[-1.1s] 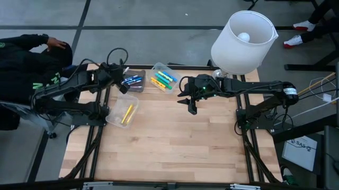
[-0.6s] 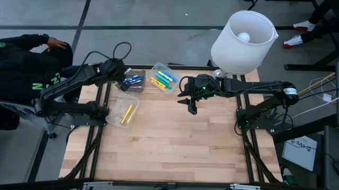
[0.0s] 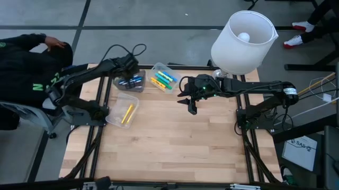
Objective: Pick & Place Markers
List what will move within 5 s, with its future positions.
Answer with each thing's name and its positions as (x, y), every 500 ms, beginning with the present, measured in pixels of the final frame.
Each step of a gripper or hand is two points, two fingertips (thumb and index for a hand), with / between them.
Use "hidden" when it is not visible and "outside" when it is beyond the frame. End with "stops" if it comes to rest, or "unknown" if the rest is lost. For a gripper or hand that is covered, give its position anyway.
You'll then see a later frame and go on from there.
hand on the left: (49, 51)/(65, 48) (46, 44)/(51, 42) (49, 44)/(54, 42) outside outside outside outside outside outside outside outside
hand on the right: outside (54, 46)/(60, 43) (54, 45)/(61, 42) (21, 42)/(29, 51) (23, 42)/(31, 51) (26, 40)/(33, 49) (6, 45)/(14, 44) (4, 42)/(1, 40) (25, 77)/(33, 91) outside outside
robot's left gripper: (131, 75)/(131, 75) (135, 76)/(135, 77) (132, 74)/(133, 77) (132, 73)/(133, 77) (140, 75)/(141, 78) (147, 88)/(148, 91) (141, 102)/(141, 105) (135, 104)/(135, 106) (134, 105)/(134, 108) (135, 108)/(134, 111) (135, 110)/(135, 113)

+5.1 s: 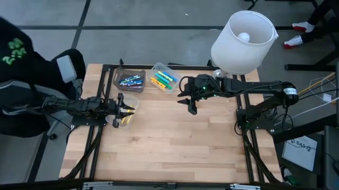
hand on the right: outside outside outside (61, 78)/(67, 81) outside outside outside (39, 139)/(48, 141) (40, 155)/(47, 154) outside outside
robot's right gripper: (178, 101)/(178, 96) (178, 101)/(178, 96) (178, 101)/(178, 96) (186, 100)/(187, 95) (199, 97)/(199, 92) (206, 98)/(207, 93) (210, 101)/(211, 96) (211, 104)/(212, 99) (211, 107)/(211, 102) (211, 108)/(211, 102) unknown

